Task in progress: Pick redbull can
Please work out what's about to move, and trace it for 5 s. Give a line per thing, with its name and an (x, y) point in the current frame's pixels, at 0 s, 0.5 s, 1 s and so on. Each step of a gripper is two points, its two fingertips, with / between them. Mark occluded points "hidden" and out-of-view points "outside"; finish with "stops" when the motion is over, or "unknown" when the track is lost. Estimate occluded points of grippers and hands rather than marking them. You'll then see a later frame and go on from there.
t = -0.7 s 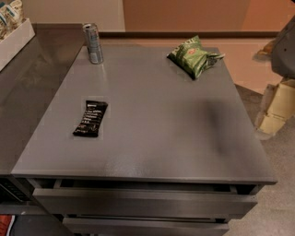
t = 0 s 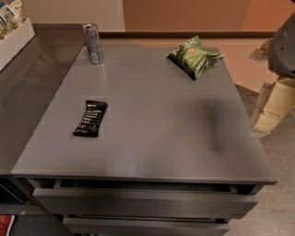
robot gripper: (258, 133)/(253, 56) (230, 121)/(236, 51) (203, 109)/(217, 47) (178, 98)/(199, 44) (159, 89)/(182, 40) (142, 81)/(169, 38) (137, 79)/(165, 37) (137, 79)/(165, 37) (131, 77)/(157, 39) (123, 73)/(148, 39) (118, 66)/(142, 36)

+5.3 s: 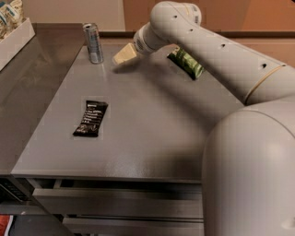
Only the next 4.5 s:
silver and blue Red Bull can: (93, 43) (93, 43) (93, 43) (93, 43) (93, 43) (94, 43) (95, 41) (96, 37) (97, 27) (99, 15)
robot gripper: (115, 62)/(137, 34) (109, 59)/(130, 32) (100, 59)/(122, 34) (92, 54)/(114, 31) (86, 50)/(103, 29) (83, 46)/(94, 28) (84, 41)/(90, 26) (85, 34)/(88, 22) (85, 24)/(90, 13) (87, 9)/(92, 3)

